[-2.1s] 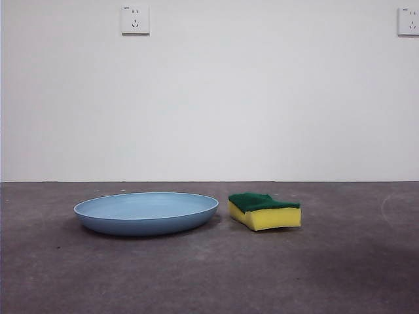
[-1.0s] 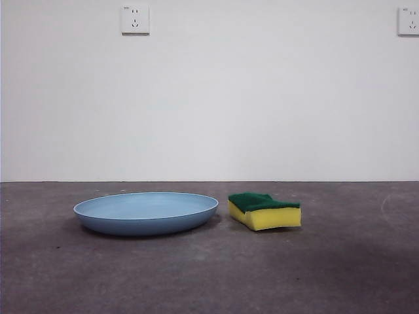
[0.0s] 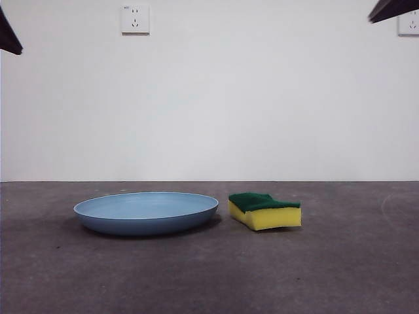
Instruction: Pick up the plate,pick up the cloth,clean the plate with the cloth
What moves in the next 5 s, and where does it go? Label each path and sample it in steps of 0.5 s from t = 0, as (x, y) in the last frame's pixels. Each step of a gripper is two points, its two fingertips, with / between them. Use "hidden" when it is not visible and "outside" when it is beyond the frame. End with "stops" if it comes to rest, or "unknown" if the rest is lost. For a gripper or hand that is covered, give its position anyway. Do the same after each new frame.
blue plate: (146, 213) (146, 213) (146, 213) (146, 213) (147, 212) (146, 191) (114, 115) (101, 101) (101, 102) (104, 120) (136, 147)
yellow and green sponge: (264, 211) (264, 211) (264, 211) (264, 211) (264, 211) (264, 211) (264, 211) (264, 212) (263, 213) (259, 192) (234, 155)
left gripper: (0, 67)/(20, 52) (20, 71)/(48, 56) (49, 129)/(79, 117) (75, 204)/(103, 195) (77, 215)/(104, 209) (84, 181)/(96, 183) (53, 94)/(65, 95) (41, 79)/(51, 80) (41, 80)/(52, 80) (46, 98)/(56, 98) (76, 126)/(87, 127)
right gripper: (369, 18)/(371, 22) (348, 28)/(375, 54) (341, 29)/(374, 61) (340, 29)/(372, 60) (337, 28)/(369, 59) (314, 37)/(345, 62) (259, 127)/(288, 134) (253, 197)/(276, 198) (261, 208)/(271, 208) (260, 186)/(267, 186) (235, 148)/(242, 148)

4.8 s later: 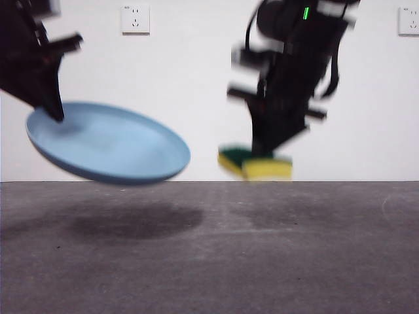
blue plate: (108, 143) (171, 152) (199, 158) (205, 154) (197, 157) (180, 168) (154, 211) stops
yellow and green sponge: (255, 164) (208, 144) (220, 148) (214, 158) (249, 163) (196, 108) (237, 71) (273, 137) (275, 189) (276, 211) (276, 211)
left gripper: (50, 120)/(61, 120) (108, 133)/(119, 134) (133, 140)/(144, 141) (141, 135)/(150, 135) (136, 135)/(146, 136) (118, 152)/(128, 153) (96, 194)/(113, 193) (94, 136)/(137, 126) (82, 71)/(127, 54) (85, 42)/(110, 31) outside
right gripper: (256, 157)/(263, 157) (209, 137)/(216, 137) (220, 142)/(227, 142) (217, 152)/(224, 152) (252, 158)/(258, 158) (198, 103)/(204, 104) (239, 64)/(245, 65) (271, 132)/(283, 132) (260, 178)/(298, 178) (276, 107)/(297, 108) outside

